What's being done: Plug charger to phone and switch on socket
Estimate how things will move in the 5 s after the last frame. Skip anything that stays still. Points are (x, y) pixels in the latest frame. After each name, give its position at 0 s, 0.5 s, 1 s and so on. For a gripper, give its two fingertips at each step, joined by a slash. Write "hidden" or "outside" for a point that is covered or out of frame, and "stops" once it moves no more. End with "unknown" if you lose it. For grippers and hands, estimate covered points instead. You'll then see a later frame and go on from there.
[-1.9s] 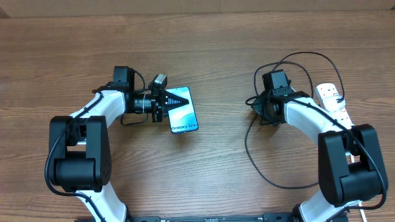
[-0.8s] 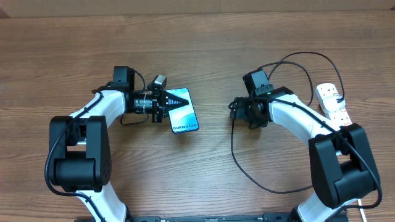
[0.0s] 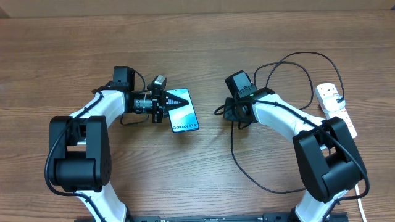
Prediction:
Galaxy smartphone: (182, 110) (181, 100) (181, 84) (180, 80) (178, 79) (175, 77) (172, 75) stops
black charging cable plug: (233, 115) (240, 118) (211, 126) (196, 127) (202, 126) (216, 125) (231, 125) (233, 126) (231, 129) (234, 127) (216, 127)
robot's left gripper: (187, 105)/(187, 105) (187, 94)/(187, 94) (186, 71)/(186, 71) (187, 73)/(187, 73) (188, 76)/(188, 76) (180, 69)/(180, 69) stops
robot's right gripper: (232, 114)/(235, 115) (240, 120)/(240, 120) (212, 132)/(212, 132) (198, 133)/(198, 133) (189, 137)/(189, 137) (191, 130)/(191, 130) (231, 133)/(232, 133) (230, 117)/(246, 120) (227, 131)/(238, 135) (233, 132)/(233, 132) (218, 130)/(218, 130)

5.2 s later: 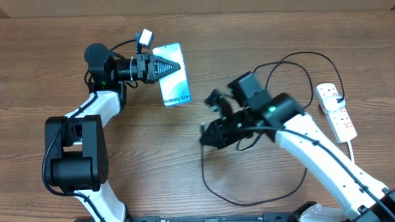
black charging cable plug: (202, 129) (188, 132) (190, 124) (207, 126) (226, 123) (228, 122) (228, 123) (221, 121) (205, 119) (187, 117) (179, 112)
robot's right gripper: (201, 143)/(201, 143) (189, 145)/(189, 145) (192, 135)/(192, 135) (195, 139)/(195, 139) (223, 121)/(235, 119) (225, 117)/(241, 123) (227, 121)/(233, 123) (227, 121)/(227, 121) (187, 130)/(187, 130) (178, 128)/(178, 128) (181, 111)/(181, 111)

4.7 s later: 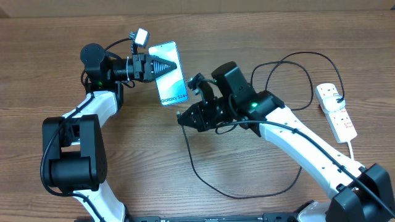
Galaxy smartphone: (168, 73) (167, 72) (167, 71) (151, 65) (162, 68) (164, 69) (165, 70) (165, 70) (165, 70) (167, 71) (169, 72)
black charging cable plug: (180, 117) (178, 109) stops
robot's left gripper: (175, 67)/(175, 67) (175, 65)/(175, 65) (173, 64)/(173, 64) (158, 58)/(158, 58) (169, 59)/(169, 59) (170, 61)/(170, 61) (173, 62)/(173, 62) (173, 63)/(173, 63) (173, 63)/(173, 63) (174, 63)/(174, 63) (176, 65)/(176, 65)
robot's right gripper: (182, 120)/(182, 120) (180, 114)/(180, 114) (178, 115)/(178, 115) (180, 112)/(180, 112) (180, 112)/(180, 112) (179, 111)/(179, 111) (178, 111)/(178, 111) (178, 111)/(178, 111) (178, 111)/(178, 111) (177, 109)/(177, 109) (180, 113)/(183, 111)

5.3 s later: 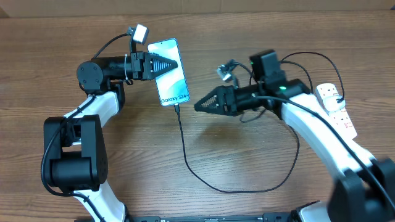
Galaxy smartphone: (169, 72) (170, 73) (171, 73) (172, 73) (173, 73) (174, 73) (174, 74) (187, 84) (216, 103) (195, 116) (187, 116)
black charging cable plug: (177, 109) (179, 109) (180, 109) (181, 110) (181, 110) (181, 110) (180, 111) (190, 118) (220, 129) (191, 144) (183, 145)
robot's left gripper: (176, 65)/(176, 65) (177, 65)/(177, 65) (180, 66)/(180, 66) (181, 66)/(181, 66) (181, 66)/(181, 66) (184, 66)/(184, 66) (185, 66)/(185, 66) (189, 68)/(189, 68) (222, 99)/(222, 99) (196, 118)/(196, 118) (203, 106)/(203, 106)
robot's right gripper: (197, 109)/(207, 110) (174, 131)/(201, 119) (178, 114)/(190, 111) (180, 125)/(191, 121) (180, 117)/(180, 117) (181, 116)/(181, 116) (178, 117)/(178, 117) (169, 113)/(201, 103) (218, 127)/(252, 116) (210, 131)/(246, 125) (224, 129)/(261, 131)

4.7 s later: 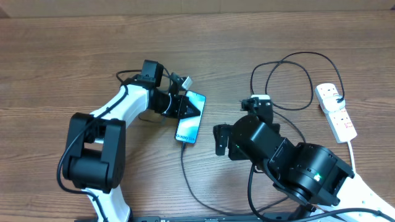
Galaxy smartphone: (190, 117) (185, 116) (181, 115) (181, 116) stops
robot's left gripper: (197, 113)/(197, 113) (200, 112)/(200, 112) (184, 112)/(187, 110) (181, 116)/(186, 113) (183, 115)/(191, 113) (177, 120)/(187, 117) (173, 119)/(188, 115) (168, 118)/(191, 111) (143, 120)/(169, 113) (108, 90)/(140, 81) (84, 102)/(118, 87)
robot's right gripper: (218, 131)/(254, 129) (228, 125)/(264, 129) (239, 114)/(275, 123) (278, 103)/(311, 122) (294, 99)/(321, 125) (290, 97)/(317, 123) (288, 96)/(313, 123) (323, 98)/(340, 131) (337, 103)/(350, 135) (353, 113)/(353, 113) (355, 111)/(355, 111)

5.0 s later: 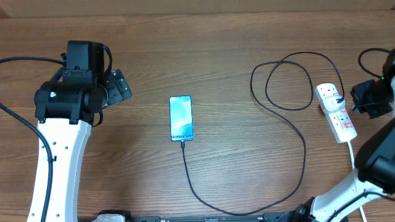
robot's left gripper: (84, 102)/(118, 87) (83, 109)/(118, 94) stops
robot's right gripper: (355, 111)/(355, 111) (347, 110)/(347, 110) (345, 109)/(345, 109) (346, 106)/(346, 106) (348, 112)/(348, 112) (345, 114)/(345, 114) (338, 113)/(338, 113) (338, 113)/(338, 113) (337, 114)/(337, 114) (356, 104)/(356, 104) (390, 83)/(390, 83)

